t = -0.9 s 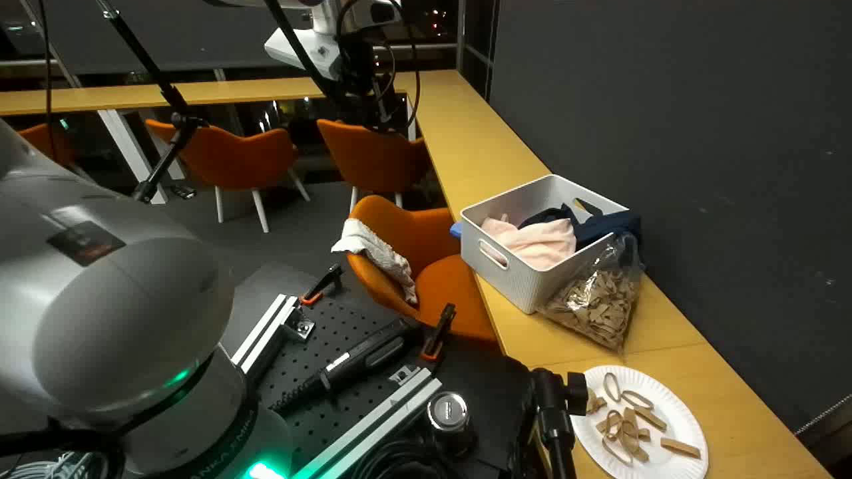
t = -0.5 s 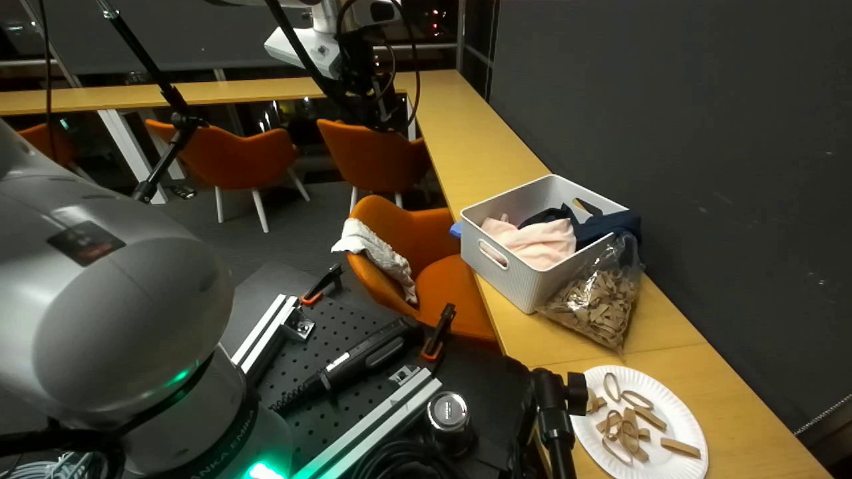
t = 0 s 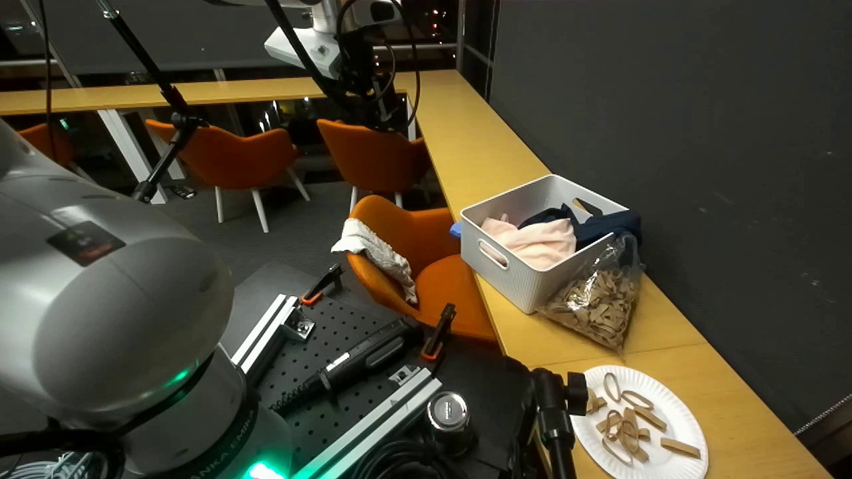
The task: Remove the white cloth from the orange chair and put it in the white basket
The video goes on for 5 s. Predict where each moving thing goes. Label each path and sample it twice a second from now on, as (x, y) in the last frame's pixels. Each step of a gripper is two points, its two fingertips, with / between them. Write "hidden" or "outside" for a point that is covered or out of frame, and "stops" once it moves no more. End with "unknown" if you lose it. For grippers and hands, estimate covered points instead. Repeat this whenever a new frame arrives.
gripper: (384, 129)/(350, 116) (399, 119)/(363, 107) (431, 125)/(394, 115) (419, 167)/(384, 158) (424, 194)/(391, 183) (410, 204)/(380, 190) (396, 223)/(367, 207) (399, 222)/(371, 206) (390, 231)/(364, 216) (375, 245)/(350, 230) (370, 247)/(350, 234)

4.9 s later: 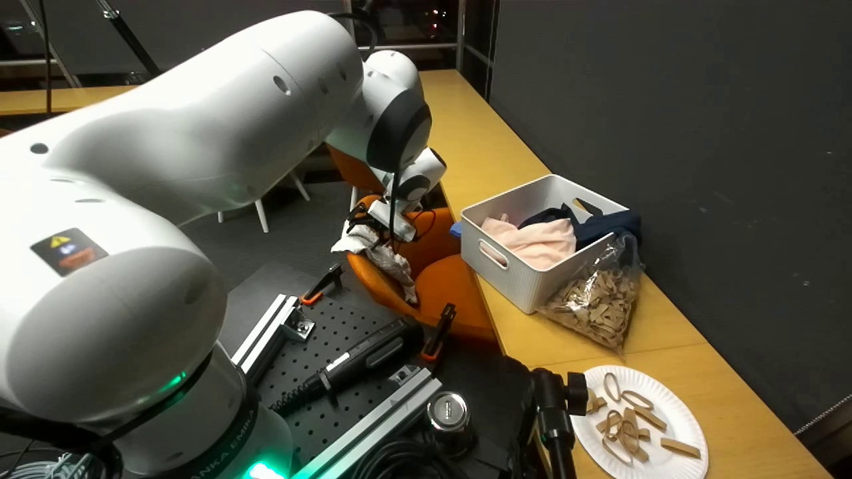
white cloth: (378, 254) (378, 255) (378, 255) (378, 240) (403, 204) (458, 180) (495, 177) (542, 182) (592, 188) (577, 206) (562, 224)
gripper: (372, 248)/(349, 233) (364, 243)/(355, 237) (358, 236)/(357, 235) (367, 207)/(365, 206) (404, 169)/(403, 168) (461, 136)/(460, 135) (518, 137)/(516, 135) (568, 146)/(566, 145) (616, 128)/(614, 126) (563, 167)/(561, 165) (561, 202)/(560, 200)

